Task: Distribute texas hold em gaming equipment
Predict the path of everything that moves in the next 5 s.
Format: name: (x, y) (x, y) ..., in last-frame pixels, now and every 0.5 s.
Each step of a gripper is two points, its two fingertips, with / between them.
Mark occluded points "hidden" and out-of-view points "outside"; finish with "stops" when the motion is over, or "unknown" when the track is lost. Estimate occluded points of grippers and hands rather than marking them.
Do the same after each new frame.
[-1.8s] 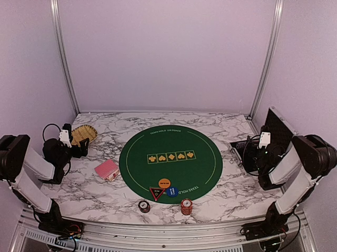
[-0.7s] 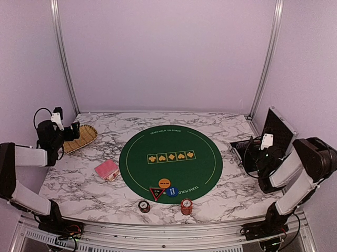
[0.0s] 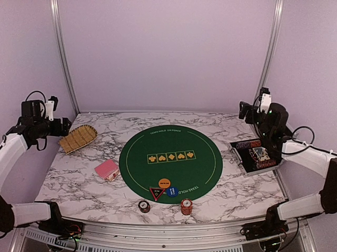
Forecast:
orange big blind button: (164, 183) (164, 183) (164, 183) (164, 183) hidden hidden (164, 183) hidden hidden hidden (186, 169)
robot's left gripper: (53, 123)/(71, 124) (53, 124)/(71, 125) (56, 128)/(73, 129) (58, 129)/(74, 131) (62, 128)/(78, 130) (63, 128)/(78, 129) (62, 125)/(78, 127) (63, 125)/(78, 127) (62, 125)/(78, 127) (62, 122)/(77, 123) (62, 122)/(77, 123)
robot's right gripper: (240, 103)/(258, 106) (198, 126)/(215, 125) (147, 168)/(166, 158) (151, 181)/(168, 173) (158, 185)/(171, 179) (162, 182)/(170, 179) (165, 177)/(181, 171) (158, 184)/(173, 177) (159, 185)/(171, 180) (167, 178)/(177, 174) (178, 167)/(187, 163)

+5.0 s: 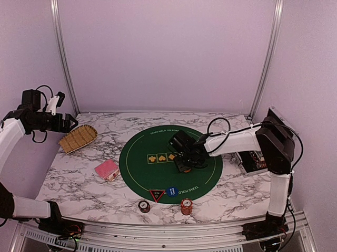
orange big blind button: (186, 169) hidden hidden hidden hidden hidden hidden (184, 136) stops
robot's right gripper: (179, 166)/(189, 161) (179, 171)/(191, 167) (181, 174)/(188, 172) (182, 165)/(188, 163) (182, 154)/(186, 153) (185, 140)/(189, 140) (177, 142)/(189, 139) (159, 186)/(169, 173) (161, 196)/(167, 181) (159, 200)/(163, 186) (160, 202)/(164, 187)

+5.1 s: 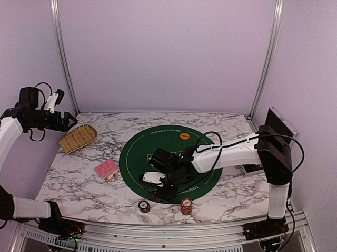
red and black triangular all-in marker: (157, 194) (151, 191) (143, 181) (136, 169) (135, 166) stops
blue small blind button: hidden (172, 192) (172, 192) (172, 192) (172, 192) (172, 192) (172, 192) (175, 192) (183, 192) (192, 191) (197, 191)
robot's right gripper: (159, 201)/(163, 187) (153, 196)/(156, 187) (147, 185)/(149, 180) (139, 172)/(144, 167) (140, 169)/(149, 162) (162, 179)/(172, 169) (162, 190)/(172, 179) (166, 192)/(175, 181) (173, 192)/(180, 184) (186, 188)/(194, 181) (191, 186)/(200, 178)

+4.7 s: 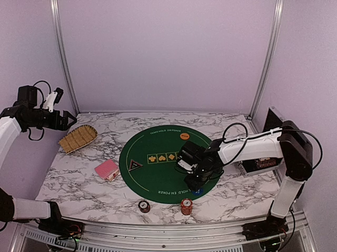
robot's right gripper: (190, 187)/(197, 180) (187, 181)/(199, 171) (176, 189)/(193, 174) (173, 203)/(190, 187) (177, 208)/(191, 194) (178, 209)/(190, 197) (180, 209)/(191, 198) (181, 208)/(190, 199) (182, 206)/(189, 199) (178, 198)/(185, 191) (171, 153)/(179, 149)

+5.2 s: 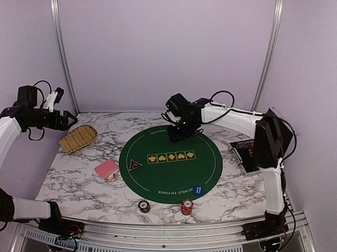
robot's right gripper: (172, 140)/(179, 137) (172, 142)/(179, 140) (171, 142)/(180, 139) (169, 135)/(181, 131) (173, 142)/(193, 135) (189, 151)/(209, 145) (178, 190)/(197, 178) (177, 208)/(192, 196) (178, 210)/(189, 200) (180, 208)/(188, 202) (179, 205)/(186, 199)

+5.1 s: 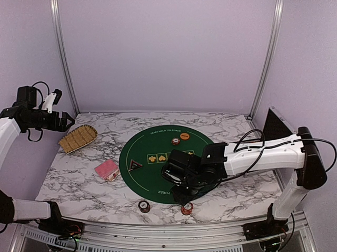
robot's right gripper: (174, 201)/(182, 195) (145, 194)/(152, 188) (131, 190)/(137, 185) (133, 178)/(140, 174) (131, 180)/(140, 175) (131, 178)/(143, 171) (159, 188)/(175, 176) (175, 205)/(192, 193) (175, 210)/(190, 199) (178, 211)/(190, 201) (180, 210)/(188, 204)

